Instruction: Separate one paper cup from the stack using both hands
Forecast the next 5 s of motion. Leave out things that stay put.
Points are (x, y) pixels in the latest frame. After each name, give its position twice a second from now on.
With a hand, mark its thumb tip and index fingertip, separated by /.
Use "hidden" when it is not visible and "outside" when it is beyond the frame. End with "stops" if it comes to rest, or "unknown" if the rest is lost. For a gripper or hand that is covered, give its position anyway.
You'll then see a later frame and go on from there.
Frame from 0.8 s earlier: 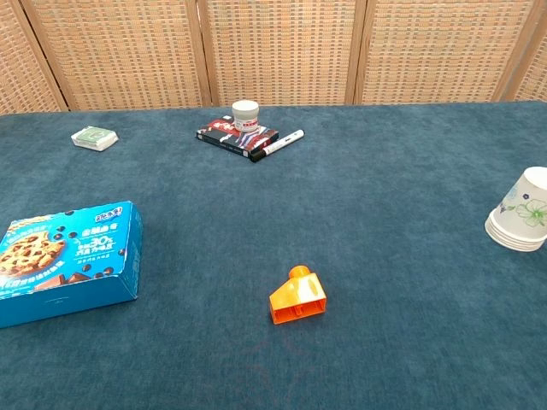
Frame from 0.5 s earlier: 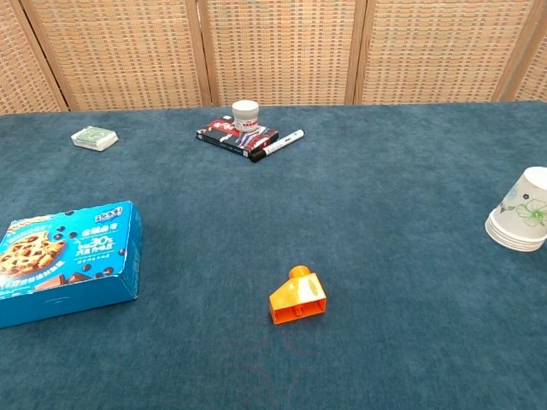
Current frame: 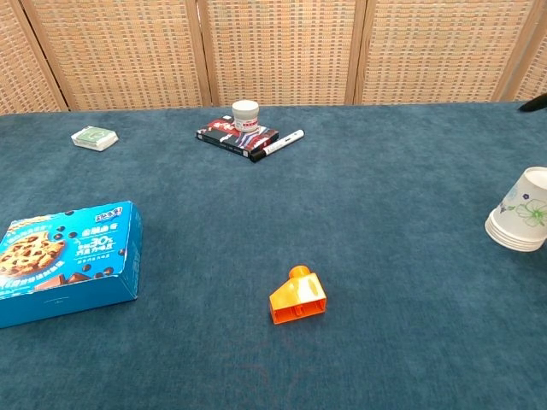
white floral paper cup: (525, 208) (525, 208) (525, 208) (506, 192) (443, 132) (385, 91) (363, 79) (357, 76) (358, 78) (362, 80) (365, 80)
white floral paper cup stack: (521, 214) (521, 214) (521, 214) (502, 198) (436, 138) (376, 96) (354, 83) (348, 81) (349, 82) (353, 84) (356, 84)
left robot hand: outside outside outside outside (146, 97)/(169, 20) (205, 92)/(222, 28) (267, 91)/(277, 40) (298, 87)/(314, 44) (311, 79)/(327, 50) (315, 78)/(326, 58) (318, 76)/(327, 60)
right robot hand: (545, 175)/(520, 109) (543, 197)/(504, 144) (539, 213)/(505, 173) (516, 198)/(496, 166) (448, 125)/(442, 107) (389, 73)/(392, 67) (367, 56)/(372, 56) (362, 52)/(366, 54) (363, 54)/(368, 56) (368, 56)/(372, 57) (371, 57)/(375, 58)

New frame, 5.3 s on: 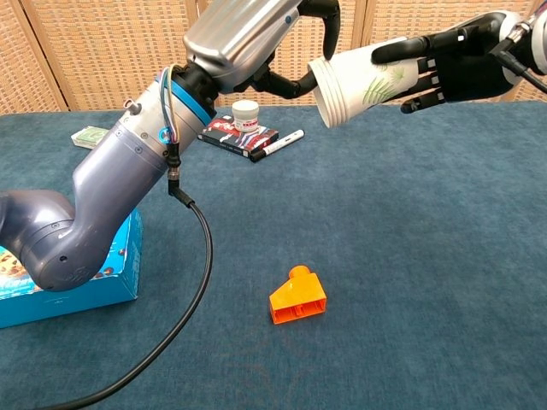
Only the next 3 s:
white floral paper cup: (367, 80) (385, 70) (429, 71) (468, 115) (487, 172) (472, 199) (471, 199)
white floral paper cup stack: (356, 84) (334, 84) (267, 88) (186, 116) (119, 175) (123, 179) (124, 179)
left robot hand: (318, 73)/(327, 59) (299, 68)/(307, 55) (239, 61)/(248, 52) (165, 90)/(174, 82) (109, 142)/(123, 124) (102, 118)/(141, 53) outside
right robot hand: (372, 57)/(376, 58) (390, 47)/(395, 48) (431, 54)/(436, 48) (469, 111)/(465, 90) (501, 171)/(482, 130) (531, 164)/(490, 79) outside

